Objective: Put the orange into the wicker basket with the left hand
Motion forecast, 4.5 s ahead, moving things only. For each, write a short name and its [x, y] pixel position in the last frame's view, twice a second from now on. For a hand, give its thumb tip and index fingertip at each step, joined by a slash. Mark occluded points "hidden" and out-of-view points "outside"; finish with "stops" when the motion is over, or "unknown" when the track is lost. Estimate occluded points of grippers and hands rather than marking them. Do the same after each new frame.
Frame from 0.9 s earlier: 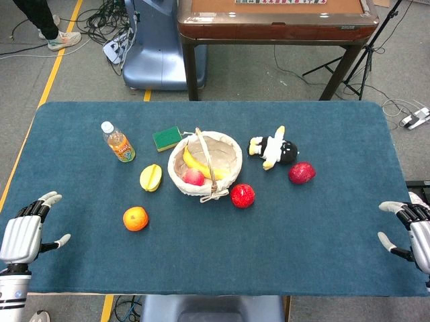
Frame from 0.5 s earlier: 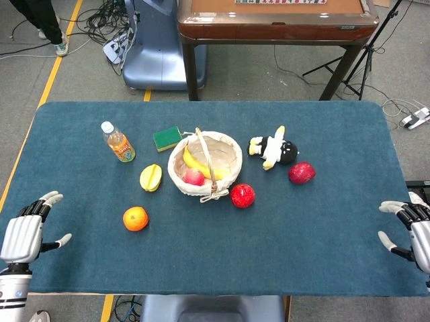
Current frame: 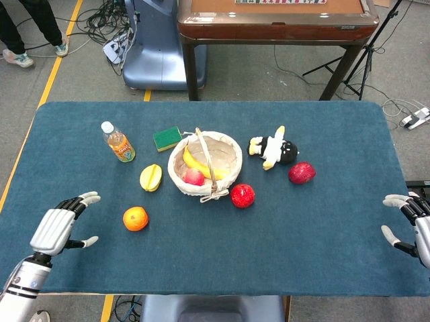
orange: [136, 219] [136, 219] [136, 217] [138, 211] [150, 191] [166, 176] [177, 171] [190, 159] [206, 157] [216, 158]
left robot hand: [97, 237]/[100, 198] [126, 241]/[140, 202] [134, 236]/[148, 200] [138, 226]/[146, 197] [151, 205]/[154, 176] [169, 191]/[169, 161] [180, 185]/[180, 153] [178, 182]/[177, 141] [136, 191]/[131, 150] [105, 199]/[98, 158]
right robot hand: [382, 227]/[384, 202] [383, 229]/[384, 205] [386, 230]/[388, 206] [386, 231]/[387, 207] [385, 231]/[386, 207] [385, 232]/[387, 207] [386, 233]/[388, 208] stops

